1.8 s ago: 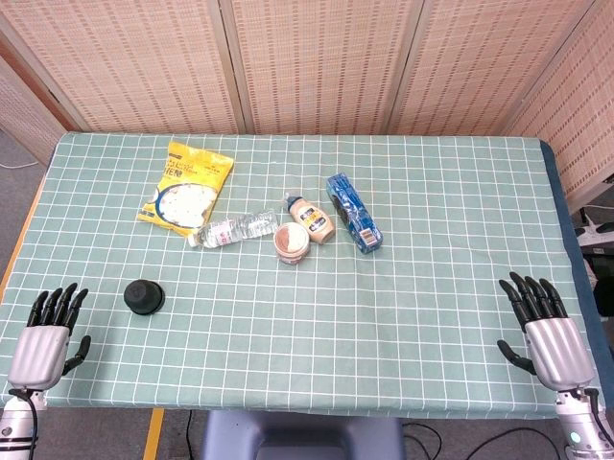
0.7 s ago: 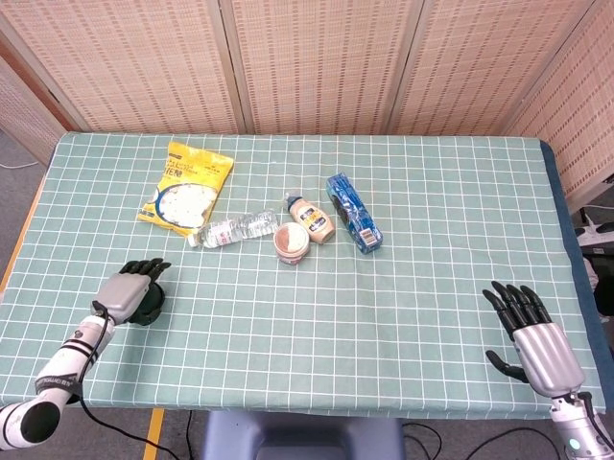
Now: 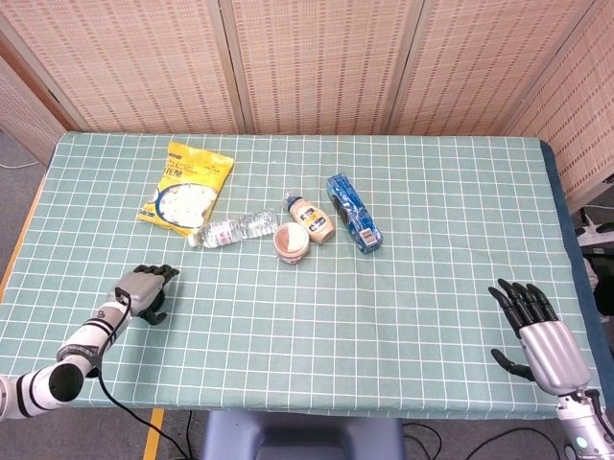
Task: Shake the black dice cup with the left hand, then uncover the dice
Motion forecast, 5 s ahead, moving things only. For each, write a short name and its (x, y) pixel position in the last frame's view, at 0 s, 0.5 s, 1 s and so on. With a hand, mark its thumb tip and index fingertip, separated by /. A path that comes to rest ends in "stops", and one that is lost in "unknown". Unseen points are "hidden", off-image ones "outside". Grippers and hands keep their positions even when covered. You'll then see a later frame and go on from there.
black dice cup: (143, 296) (143, 296) (143, 296) (141, 298) (138, 300) (136, 302) (139, 302) (147, 297) (161, 267) (165, 264) (142, 288)
black round dice cup base: (147, 298) (147, 298) (147, 298) (145, 300) (142, 302) (140, 305) (144, 305) (153, 299) (172, 269) (181, 264) (151, 290)
left robot hand: (165, 314)/(178, 272) (146, 321)/(163, 274) (144, 321)/(161, 277) (141, 322)/(156, 283) (136, 324)/(152, 285) (134, 326)/(149, 286) (137, 325)/(152, 285) (143, 319)/(159, 280) (161, 284)/(169, 249) (166, 276)/(171, 245) (136, 303)/(154, 270)

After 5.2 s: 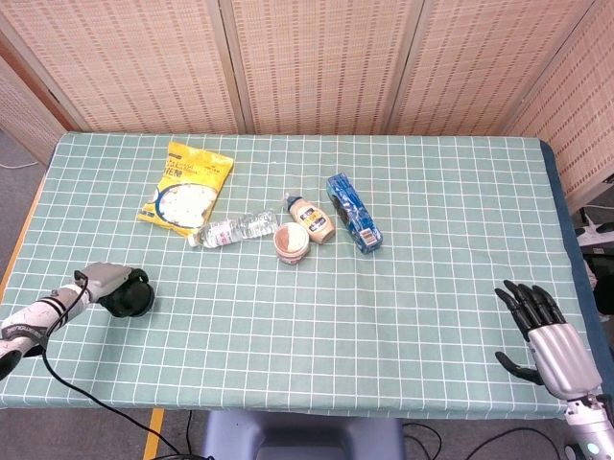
black dice cup: (129, 296) (97, 255) (152, 261) (174, 275) (153, 294) (143, 297) (143, 293) stops
black round dice cup base: (135, 299) (103, 257) (157, 262) (181, 277) (158, 297) (147, 300) (147, 295) stops
left robot hand: (121, 313)/(146, 279) (99, 280)/(110, 236) (154, 282)/(162, 241) (175, 294)/(185, 256) (148, 315)/(165, 277) (137, 320)/(157, 281) (136, 318)/(158, 271) (137, 318)/(157, 268) (137, 315)/(159, 263) (135, 314)/(156, 266) (135, 312)/(152, 271)

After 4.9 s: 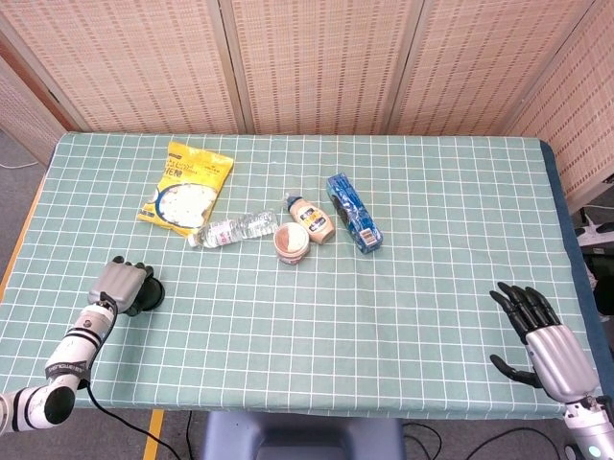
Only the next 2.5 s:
black dice cup: (143, 292) (148, 290) (140, 275) (102, 275) (99, 284) (99, 284)
left robot hand: (134, 312)/(152, 271) (139, 312)/(156, 270) (132, 298)/(147, 255) (96, 292)/(104, 253) (93, 305)/(103, 253) (102, 303)/(115, 245)

